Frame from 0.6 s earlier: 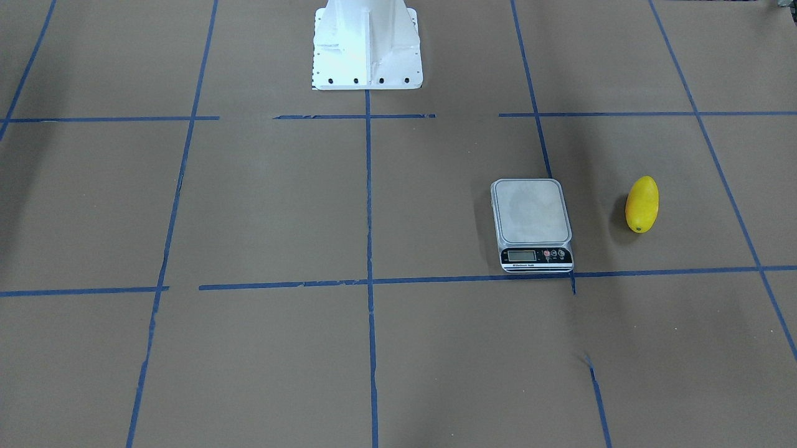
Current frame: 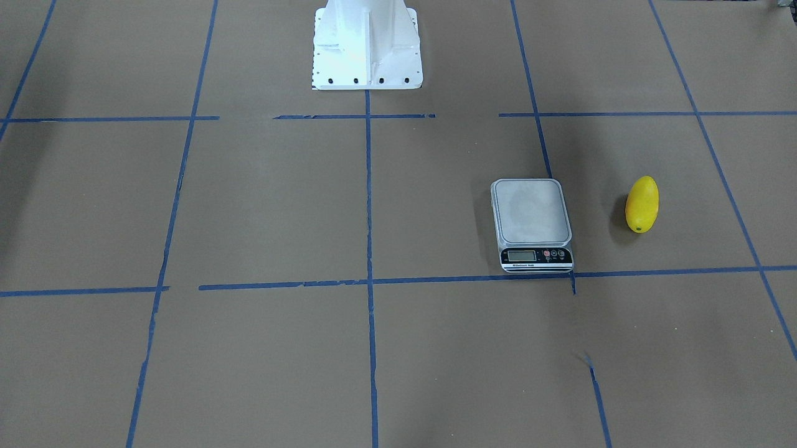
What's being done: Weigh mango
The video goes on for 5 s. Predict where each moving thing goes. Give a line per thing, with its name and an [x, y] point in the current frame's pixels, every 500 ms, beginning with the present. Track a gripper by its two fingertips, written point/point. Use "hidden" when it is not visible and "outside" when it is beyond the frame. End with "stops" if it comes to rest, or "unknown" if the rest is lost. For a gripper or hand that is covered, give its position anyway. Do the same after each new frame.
yellow mango: [641, 204] [641, 204] [641, 204] [641, 204] [641, 204] [641, 204] [678, 187] [714, 170] [718, 154] [673, 153] [608, 177]
robot's left gripper: outside outside [762, 184]/[714, 178] [690, 200]/[649, 194] [661, 213]/[622, 208] [657, 213]/[619, 209] [653, 207]/[625, 203] [685, 175]/[656, 171] [777, 150]/[738, 149] [647, 143]/[613, 142] [577, 153]/[546, 153]

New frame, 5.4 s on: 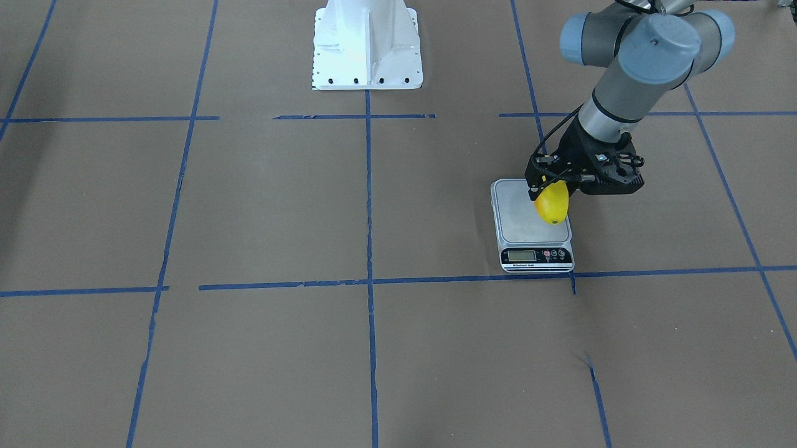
yellow mango: [552, 198] [545, 203] [539, 208] stops
robot's left gripper: [562, 196]/[533, 196] [551, 216]/[525, 216] [552, 212]/[517, 211] [608, 184]/[559, 180] [735, 167]/[675, 161] outside/[795, 176] outside outside outside outside outside

